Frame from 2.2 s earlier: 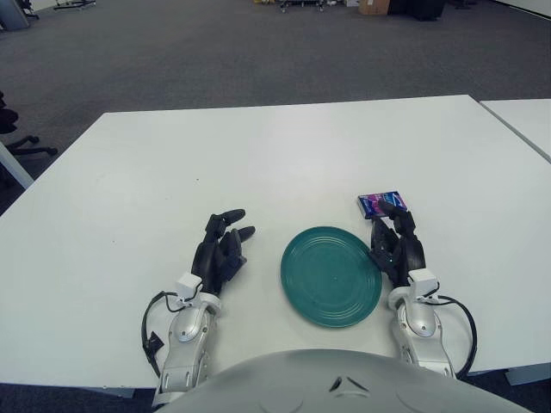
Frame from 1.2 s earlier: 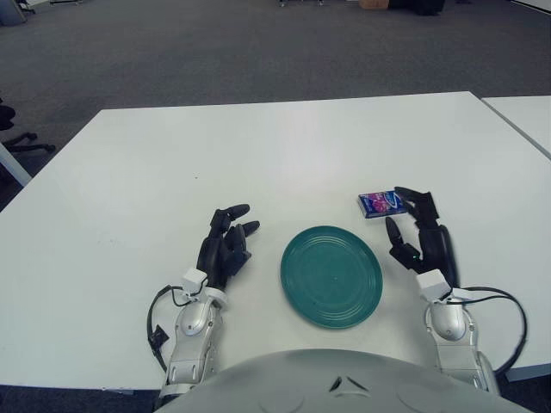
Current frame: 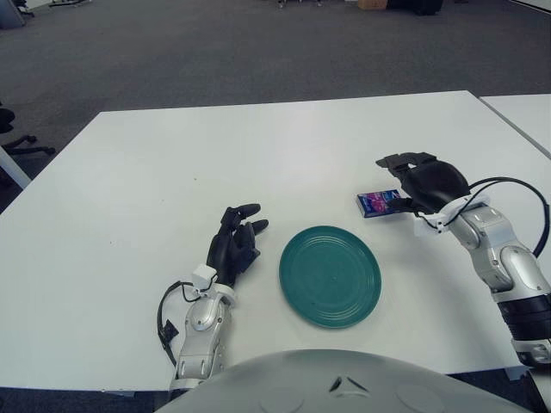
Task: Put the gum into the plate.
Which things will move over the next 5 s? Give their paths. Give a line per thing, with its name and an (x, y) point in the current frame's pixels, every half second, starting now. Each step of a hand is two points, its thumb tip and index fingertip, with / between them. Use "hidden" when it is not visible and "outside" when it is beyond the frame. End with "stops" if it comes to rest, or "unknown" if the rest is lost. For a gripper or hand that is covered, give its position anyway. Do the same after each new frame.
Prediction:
blue and pink gum pack: (381, 204) (381, 204) (381, 204) (381, 203) (381, 202) (382, 199) (385, 197) (389, 188) (395, 160) (377, 175) (353, 200)
right robot hand: (387, 203)/(376, 163) (375, 221)/(362, 183) (372, 227)/(358, 190) (370, 226)/(357, 190) (370, 220)/(358, 188) (371, 215)/(360, 185) (373, 213)/(363, 184) (377, 205)/(366, 175) (384, 180)/(369, 147) (369, 197)/(350, 163) (349, 225)/(325, 189)

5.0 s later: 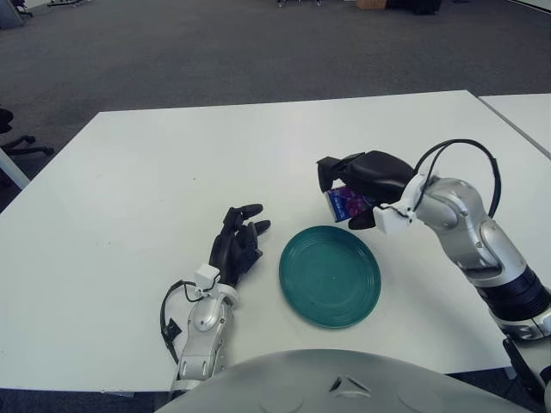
blue and pink gum pack: (353, 200) (331, 225) (325, 247) (324, 270) (331, 269) (332, 264) (337, 260) (336, 265) (332, 270) stops
left robot hand: (269, 223)/(262, 207) (269, 223)/(263, 207) (269, 223)/(263, 207) (270, 223)/(263, 207) (267, 221)/(262, 206) (255, 215)/(256, 206) stops
right robot hand: (349, 225)/(325, 189) (331, 248)/(304, 214) (325, 270)/(299, 237) (327, 293)/(298, 261) (337, 288)/(304, 256) (324, 281)/(287, 225) (329, 248)/(312, 191) (349, 206)/(351, 176) (368, 196)/(377, 180) (377, 198)/(385, 183) (373, 203)/(382, 189)

